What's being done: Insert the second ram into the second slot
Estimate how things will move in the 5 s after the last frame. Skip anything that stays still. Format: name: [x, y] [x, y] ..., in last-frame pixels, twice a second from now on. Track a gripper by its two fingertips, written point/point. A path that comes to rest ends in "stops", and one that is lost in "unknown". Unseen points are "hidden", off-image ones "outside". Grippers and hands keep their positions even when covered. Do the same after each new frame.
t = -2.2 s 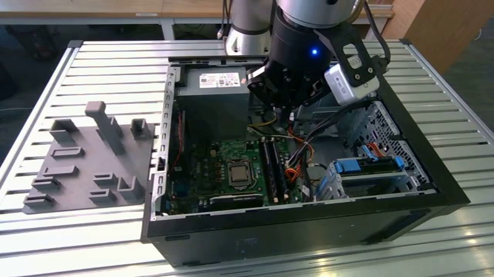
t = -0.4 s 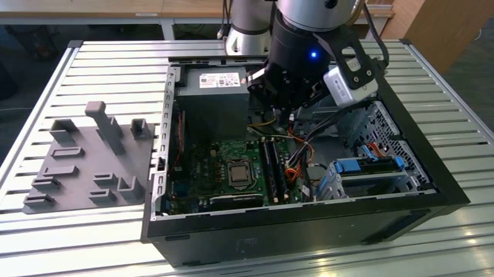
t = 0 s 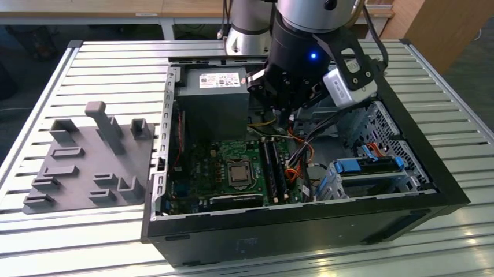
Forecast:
black RAM stick: [281, 121] [281, 124] [280, 128] [279, 132] [278, 134] [278, 135] [278, 135] [278, 136] stops
black robot gripper: [279, 117]/[285, 117] [278, 120]/[284, 120] [277, 124]/[283, 124] [277, 128]/[283, 128] [276, 130]/[282, 130] [276, 131]/[282, 131] [276, 131]/[282, 131] [276, 132]/[282, 132] stops

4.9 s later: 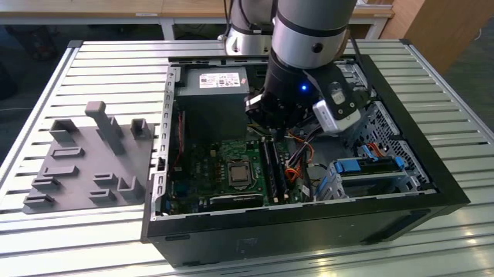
black RAM stick: [277, 139] [277, 140] [276, 141] [276, 143] [276, 144] [275, 145] [275, 147] [275, 149] [274, 150] stops
black robot gripper: [275, 135]/[281, 135] [274, 136]/[280, 136] [274, 137]/[280, 137] [274, 139]/[280, 139] [273, 140]/[279, 140] [273, 142]/[279, 142] [273, 143]/[279, 143] [272, 145]/[278, 145] stops

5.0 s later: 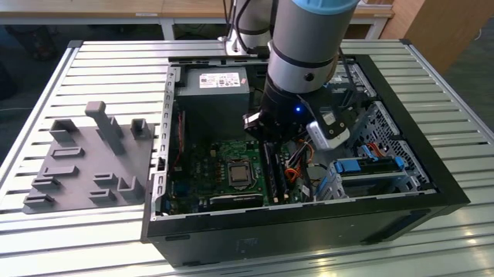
black RAM stick: [273, 152] [273, 155] [272, 157] [272, 158] [272, 159] [271, 161] [271, 163] stops
black robot gripper: [271, 148]/[277, 148] [271, 151]/[277, 151] [270, 153]/[276, 153] [270, 154]/[276, 154] [270, 155]/[275, 155] [269, 157]/[275, 157] [269, 159]/[274, 159] stops

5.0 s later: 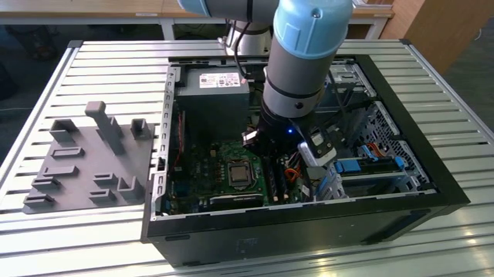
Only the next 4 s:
black robot gripper: [268, 163]/[273, 163] [268, 163]/[273, 163] [268, 164]/[273, 164] [268, 162]/[274, 162] [268, 159]/[276, 159] [268, 157]/[276, 157] [269, 155]/[277, 155] stops

